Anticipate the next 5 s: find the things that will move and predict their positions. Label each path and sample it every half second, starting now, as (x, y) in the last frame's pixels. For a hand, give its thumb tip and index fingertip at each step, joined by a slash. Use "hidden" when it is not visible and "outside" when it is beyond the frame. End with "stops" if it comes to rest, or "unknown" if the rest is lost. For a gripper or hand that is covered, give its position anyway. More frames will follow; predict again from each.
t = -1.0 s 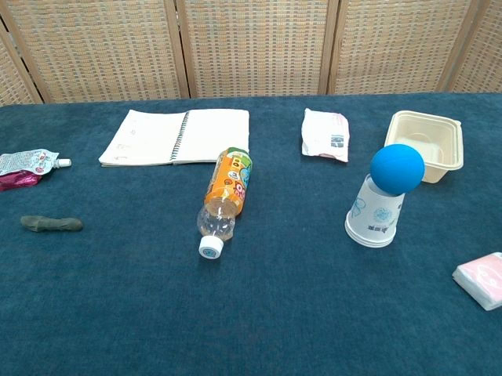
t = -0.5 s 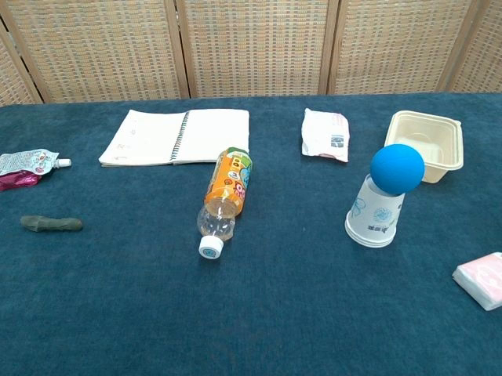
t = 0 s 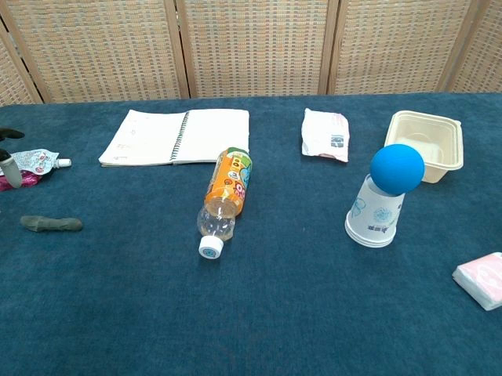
dark green clay strip: (52, 224) (52, 224) (52, 224) (52, 224) (52, 223) (53, 223) (59, 197) (85, 134) (189, 93) (268, 107) (309, 91)
left robot hand: (0, 212)/(16, 185) (25, 224)/(39, 204) (33, 226)/(44, 209) (35, 227)/(43, 214) (36, 227)/(44, 216) (37, 227)/(45, 217) (43, 203)/(51, 193) (72, 152)/(78, 134) (179, 121)/(184, 102) (252, 132)/(256, 117) (290, 117)/(293, 103)
right robot hand: outside outside outside outside outside outside outside outside (476, 54)/(451, 0) (420, 85)/(382, 22) (381, 86)/(348, 38)

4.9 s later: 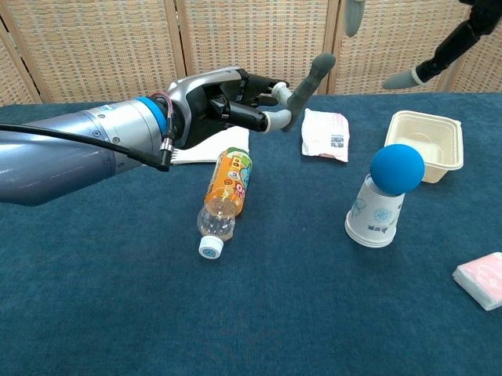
dark green clay strip: (307, 91) (315, 91) (315, 93) (317, 97) (319, 99) (319, 98) (317, 93) (317, 90) (316, 87) (315, 77) (314, 56)
left robot hand: (288, 117)/(291, 103) (295, 117)/(297, 103) (294, 118)/(297, 104) (295, 121)/(297, 107) (297, 124)/(299, 109) (298, 123)/(301, 108) (302, 122)/(303, 106) (299, 118)/(301, 101) (296, 114)/(298, 99) (281, 113)/(283, 102) (213, 106)/(216, 98)
right robot hand: (385, 85)/(351, 34) (367, 90)/(336, 50) (350, 92)/(322, 55) (341, 90)/(317, 58) (335, 92)/(313, 61) (332, 93)/(314, 66) (328, 85)/(314, 68) (330, 78)/(317, 70) (332, 74)/(319, 69) (345, 51)/(331, 49) (379, 22)/(366, 23)

